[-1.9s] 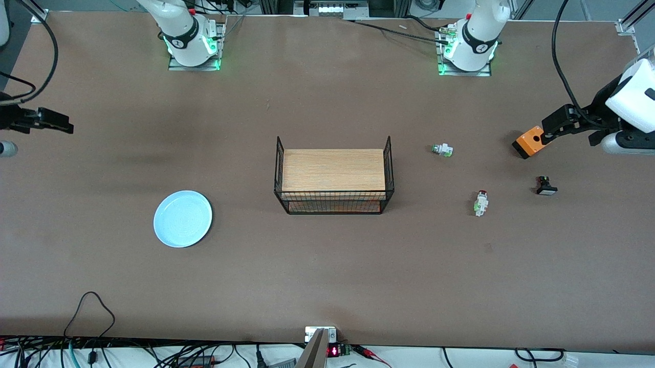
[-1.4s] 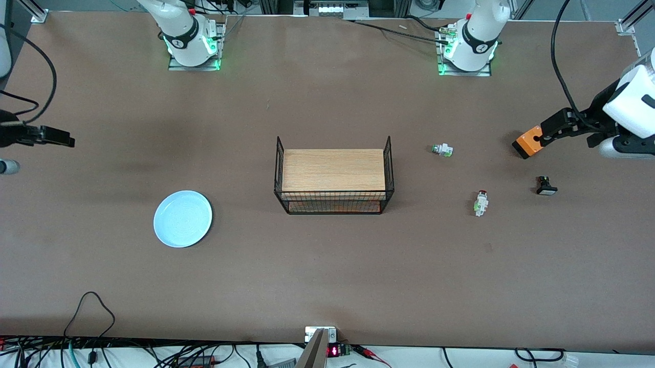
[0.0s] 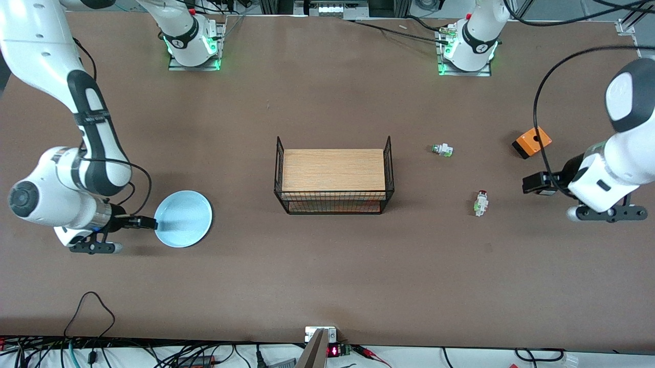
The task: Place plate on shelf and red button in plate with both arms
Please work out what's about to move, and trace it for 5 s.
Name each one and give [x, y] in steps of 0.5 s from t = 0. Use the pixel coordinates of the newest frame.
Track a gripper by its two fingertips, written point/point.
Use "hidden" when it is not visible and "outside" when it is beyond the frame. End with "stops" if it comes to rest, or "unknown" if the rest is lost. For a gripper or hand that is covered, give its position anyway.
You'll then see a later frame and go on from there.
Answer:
light blue plate: [183, 219] [182, 220] [181, 221] [172, 216] [163, 211] [160, 193] [180, 171] [229, 153] [282, 139] [311, 141] [326, 151]
red button with white body: [481, 203] [481, 203] [481, 203] [481, 203] [481, 203] [484, 205] [494, 201] [514, 193] [539, 187] [549, 182] [550, 178]
robot's left gripper: [525, 189]/[562, 189] [505, 198]/[537, 197] [484, 204]/[512, 205] [477, 204]/[504, 208] [471, 206]/[497, 209] [479, 208]/[490, 210] [483, 206]/[493, 207] [509, 195]/[520, 196] [531, 193]/[543, 192] [543, 188]/[555, 187] [541, 187]/[553, 183]
robot's right gripper: [128, 225]/[154, 226] [142, 235]/[166, 236] [149, 236]/[162, 236] [152, 234]/[153, 234] [140, 216]/[141, 216] [114, 180]/[115, 180] [146, 158]/[147, 159] [196, 130]/[197, 131] [256, 113]/[257, 114] [285, 117]/[286, 117] [304, 126]/[305, 127]

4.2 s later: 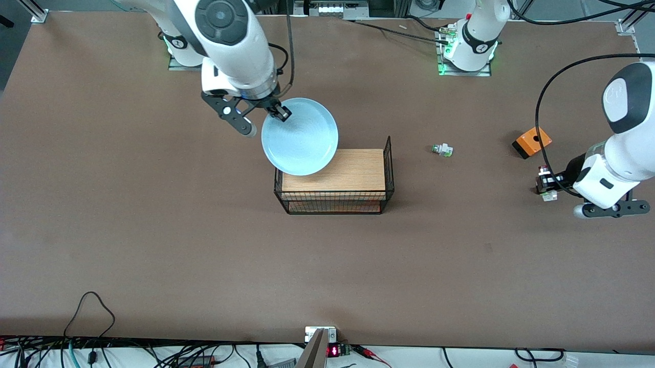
light blue plate: [300, 136] [320, 146] [329, 155] [333, 159] [336, 164] [339, 167] stops
red button with white body: [548, 184] [551, 179] [548, 178] [534, 173] [521, 168] [500, 163] [465, 157] [438, 153] hidden hidden hidden
robot's left gripper: [538, 190]/[551, 189] [543, 187]/[556, 184] [541, 187]/[552, 183] [537, 185]/[548, 181] [532, 179]/[543, 173] [489, 171]/[500, 165] [453, 165]/[464, 158] [424, 161]/[436, 157] [383, 158]/[394, 155] [341, 158]/[352, 157] [333, 169]/[344, 167]
robot's right gripper: [273, 113]/[274, 113] [298, 122]/[299, 123] [308, 131]/[309, 132] [314, 137]/[315, 138] [316, 141]/[317, 143] [314, 145]/[318, 150] [304, 131]/[322, 153] [232, 111]/[262, 134] [110, 124]/[150, 139] [32, 133]/[76, 140] [56, 148]/[98, 153]

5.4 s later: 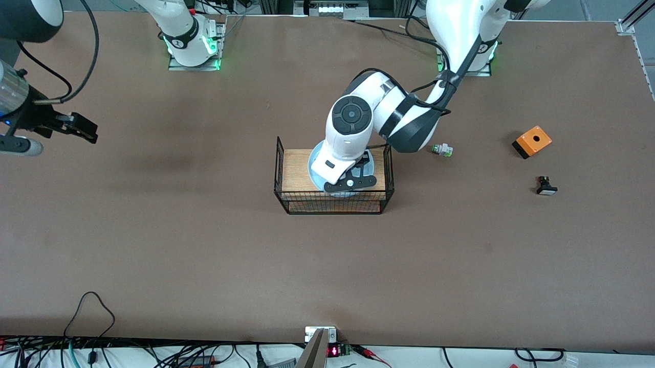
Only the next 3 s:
robot's left gripper: [332, 171]/[346, 169] [339, 170]/[373, 165] [400, 185]/[436, 177] [522, 207]/[561, 200] [564, 186]/[605, 186] [528, 173]/[568, 177] [536, 166]/[577, 169]
robot's right gripper: [51, 135]/[93, 140] [43, 117]/[82, 124] [48, 115]/[88, 121] [56, 114]/[94, 121] [46, 116]/[85, 123] stops

